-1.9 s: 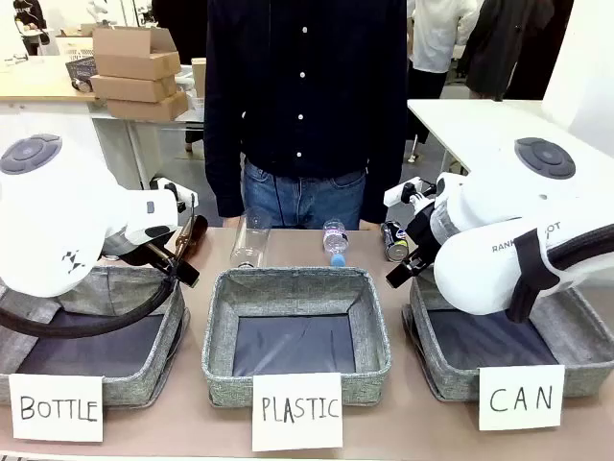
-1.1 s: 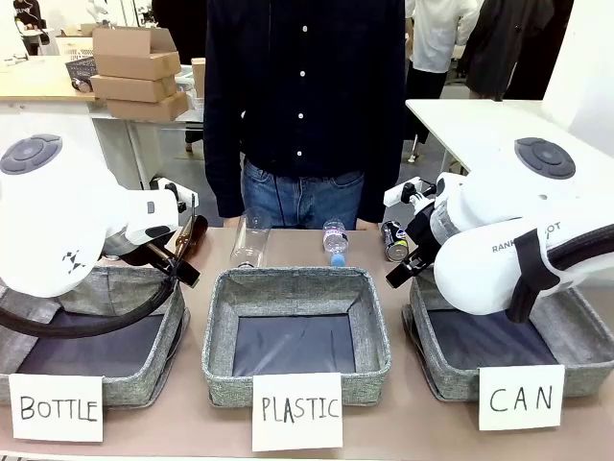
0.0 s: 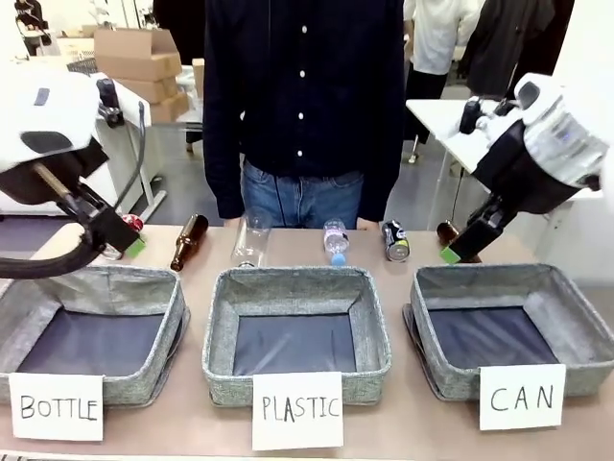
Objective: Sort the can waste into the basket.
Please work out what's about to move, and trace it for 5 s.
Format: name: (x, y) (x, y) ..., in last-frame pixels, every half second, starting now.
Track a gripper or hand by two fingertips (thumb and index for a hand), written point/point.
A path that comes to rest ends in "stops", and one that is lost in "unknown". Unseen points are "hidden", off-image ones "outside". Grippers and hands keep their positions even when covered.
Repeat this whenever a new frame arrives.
small plastic bottle with blue cap: (336, 241) (336, 241) (336, 241) (330, 242) (316, 82) (307, 122) (300, 222) (293, 322) (302, 329) (311, 337) (313, 339)
hand on the left: (241, 231)/(233, 241) (241, 231)/(233, 241) (240, 231)/(232, 241) (239, 231)/(231, 240) (238, 230)/(230, 240) (237, 229)/(228, 239) (236, 228)/(227, 238) (235, 227)/(226, 237) (232, 228)/(224, 239) (230, 229)/(222, 240) (225, 230)/(218, 240)
hand on the right: (358, 231)/(366, 241) (359, 230)/(366, 240) (341, 210)/(354, 228) (318, 231)/(337, 240) (295, 77)/(312, 86) (288, 111)/(300, 124) (287, 205)/(292, 221) (285, 299)/(284, 318) (307, 266)/(310, 281) (329, 234)/(336, 244) (333, 227)/(341, 236)
robot's left gripper: (134, 249)/(96, 213) (80, 209)/(70, 204) outside/(21, 203) outside/(15, 212) (3, 178)/(22, 206) (97, 156)/(74, 171) (129, 183)/(98, 193) (128, 179)/(95, 188) (143, 214)/(111, 221) (146, 216)/(113, 222) (143, 233)/(109, 237)
robot's right gripper: (478, 224)/(448, 259) (550, 221)/(530, 215) (611, 194)/outside (612, 212)/outside stops

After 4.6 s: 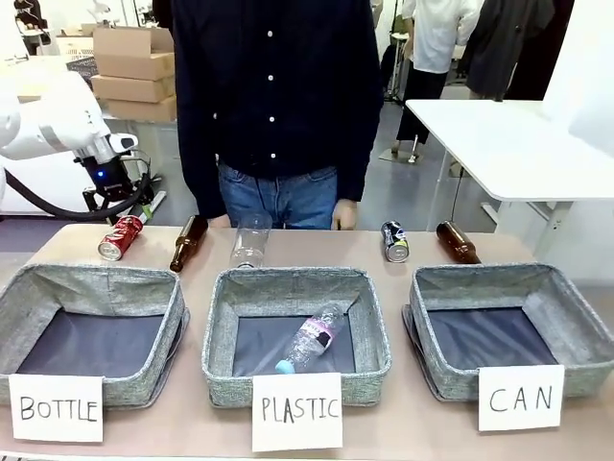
red soda can: (120, 237) (120, 237) (120, 237) (119, 208) (117, 179) (100, 206) (79, 248) (257, 244) (414, 255) (466, 277) (478, 298)
brown glass bottle: (460, 246) (460, 246) (460, 246) (460, 246) (460, 246) (426, 161) (384, 56) (303, 2) hidden hidden hidden
hand on the right: (334, 228)/(342, 236) (333, 227)/(341, 236) (333, 227)/(340, 235) (383, 236)/(401, 243) (434, 245)/(463, 250) (407, 165)/(431, 180) (360, 63)/(375, 90) (296, 0)/(309, 0) outside outside outside
robot's left gripper: (147, 217)/(114, 224) (142, 234)/(108, 238) (139, 238)/(115, 241) (136, 239)/(120, 241) (141, 196)/(127, 199) (110, 224)/(109, 224) (100, 254)/(103, 252) (257, 258)/(265, 246) (421, 267)/(431, 247) (481, 306)/(492, 288) (515, 297)/(525, 275)

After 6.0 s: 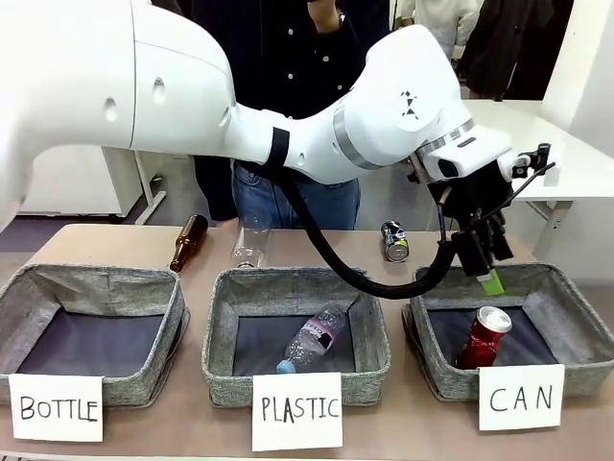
brown glass bottle: hidden hidden hidden hidden hidden hidden hidden (211, 142) (104, 298) (83, 341) (91, 345)
hand on the left: (237, 230)/(228, 241) (237, 230)/(228, 241) outside (236, 230)/(227, 240) outside (274, 119)/(267, 130) (266, 0)/(257, 0) (236, 109)/(213, 138) (124, 290)/(86, 297) (151, 290)/(124, 293) (220, 239)/(209, 248)
hand on the right: outside outside outside outside outside outside outside (356, 227)/(363, 230) (351, 224)/(356, 228) (345, 225)/(351, 230) (339, 226)/(346, 234)
robot's left gripper: (499, 288)/(508, 255) (469, 281)/(461, 252) (295, 274)/(280, 260) (230, 272)/(221, 264) (239, 244)/(231, 246) (42, 178)/(77, 224) (56, 183)/(89, 226) stops
robot's right gripper: outside outside outside outside outside (516, 182)/(494, 124) (520, 185)/(496, 127) (520, 184)/(497, 127) (521, 184)/(497, 127) (475, 199)/(428, 187) (468, 200)/(422, 196)

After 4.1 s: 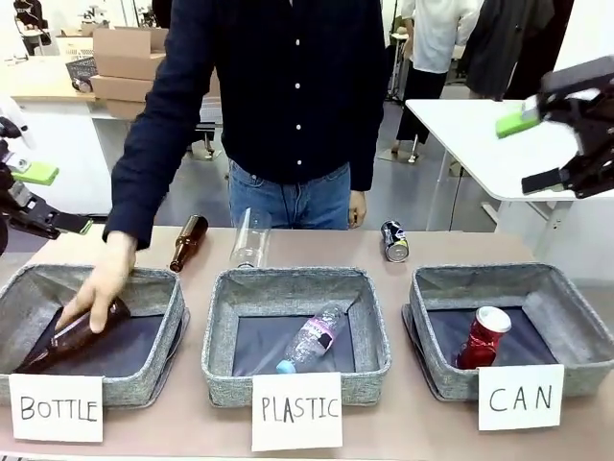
black soda can: (394, 241) (394, 241) (394, 241) (394, 241) (394, 241) (394, 241) (398, 241) (401, 236) (418, 225) (492, 241) (527, 259)
small plastic bottle with blue cap: (313, 340) (313, 340) (313, 340) (313, 340) (313, 340) (313, 340) (313, 340) (313, 340) (316, 340) (333, 339) (333, 332)
large clear plastic bottle: (251, 241) (251, 241) (251, 241) (251, 241) (251, 241) (263, 215) (302, 14) hidden (294, 291) (288, 335) (286, 338)
brown glass bottle: (77, 337) (84, 341) (92, 346) stops
hand on the left: (97, 330)/(57, 329) (165, 279)/(141, 284) (233, 229)/(225, 239) (250, 227)/(227, 239) (268, 225)/(229, 238) (282, 203)/(239, 221) (312, 5)/(299, 0) outside (282, 249)/(248, 290) (278, 269)/(241, 303) (241, 235)/(228, 250)
hand on the right: (350, 224)/(355, 228) (344, 225)/(350, 231) (338, 227)/(345, 234) (342, 227)/(350, 234) (346, 228)/(355, 234) (351, 229)/(359, 234) (348, 230)/(357, 237) (349, 230)/(357, 237) (352, 227)/(359, 233) (349, 226)/(357, 229) (335, 229)/(342, 236)
robot's right gripper: (520, 186)/(494, 131) (470, 202)/(424, 197) (467, 200)/(421, 195) (429, 213)/(392, 215) (415, 232)/(381, 232) (401, 243)/(390, 243) (406, 243)/(386, 243) (408, 242)/(389, 242) (418, 221)/(397, 219) (508, 247)/(491, 249) (547, 265)/(533, 270)

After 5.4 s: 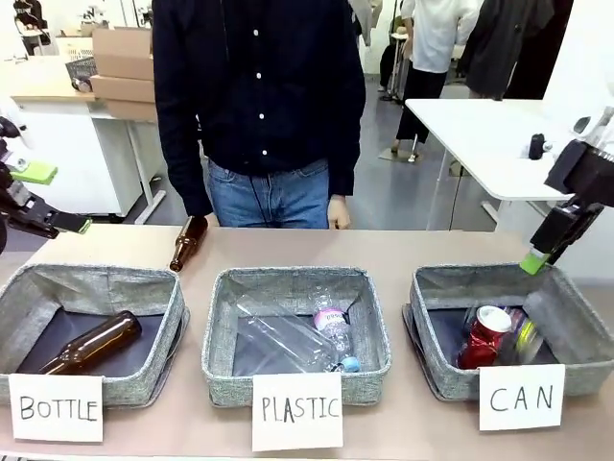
brown glass bottle: (92, 346) (92, 346) (92, 346) (92, 346) (92, 346) (92, 346) (92, 346) (90, 346) (79, 344) stops
brown glass bottle: (189, 242) (189, 242) (202, 231) (233, 204) (299, 12) hidden (202, 174) (119, 334) (129, 343) stops
hand on the left: (219, 229)/(211, 239) (227, 229)/(217, 238) (240, 220)/(225, 230) (256, 202)/(228, 219) (318, 15)/(293, 0) outside (231, 178)/(177, 182) (137, 334)/(90, 337) (139, 332)/(97, 340) (239, 210)/(228, 218) (223, 230)/(214, 241)
hand on the right: (331, 227)/(339, 232) (330, 228)/(338, 235) (334, 229)/(342, 238) (345, 230)/(354, 239) (349, 231)/(357, 240) (350, 231)/(358, 241) (347, 230)/(356, 239) (350, 228)/(359, 230) (348, 227)/(357, 230) (342, 230)/(350, 236) (334, 228)/(342, 231)
robot's right gripper: (548, 263)/(531, 270) (550, 254)/(527, 262) (495, 193)/(490, 162) (495, 200)/(487, 169) stops

